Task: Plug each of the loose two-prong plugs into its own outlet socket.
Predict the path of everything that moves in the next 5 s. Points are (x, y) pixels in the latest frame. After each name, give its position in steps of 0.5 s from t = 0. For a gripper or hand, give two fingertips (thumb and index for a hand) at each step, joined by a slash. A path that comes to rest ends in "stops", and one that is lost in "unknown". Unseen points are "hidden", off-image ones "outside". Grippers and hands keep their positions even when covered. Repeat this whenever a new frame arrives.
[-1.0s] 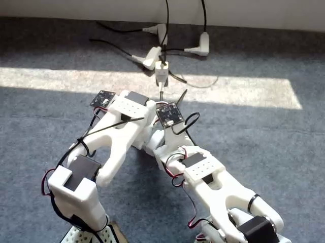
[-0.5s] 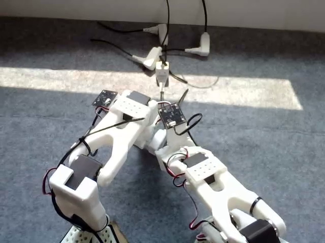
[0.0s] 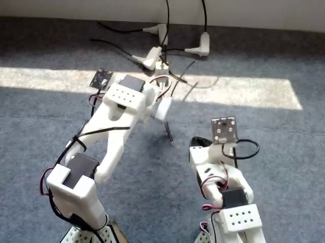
white plug with black cord: (163, 109) (180, 72) (185, 58) (181, 57) (177, 63) (175, 68) stops
white outlet socket with black cord: (161, 73) (161, 73) (164, 73) (169, 74) stops
left gripper: (155, 103)/(162, 112) (171, 66)/(178, 75) (175, 53)/(183, 60) (170, 54)/(180, 58) (163, 46)/(179, 46) (154, 25)/(166, 27) (115, 8)/(128, 8) (33, 47)/(41, 50) (15, 129)/(22, 133) (65, 165)/(68, 168) (81, 157)/(83, 159)
right gripper: (193, 138)/(196, 137) (198, 131)/(201, 131) (198, 129)/(201, 129) (198, 129)/(201, 129) (199, 128)/(202, 128) (204, 124)/(207, 124) (213, 119)/(215, 119) (213, 124)/(216, 124) (209, 149)/(212, 148) (208, 169)/(211, 169) (208, 170)/(211, 169)
human hand: outside (74, 229)/(83, 218) (69, 233)/(76, 221) (61, 239)/(64, 224) (53, 241)/(56, 230) outside outside outside outside outside outside

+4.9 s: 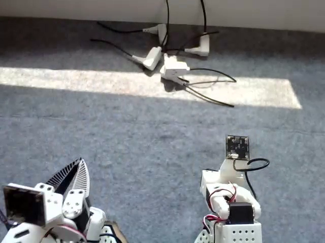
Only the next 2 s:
left gripper: (80, 157)/(83, 159) (83, 155)/(86, 155) (88, 158)/(92, 158) (91, 169)/(95, 170) (104, 176)/(108, 176)

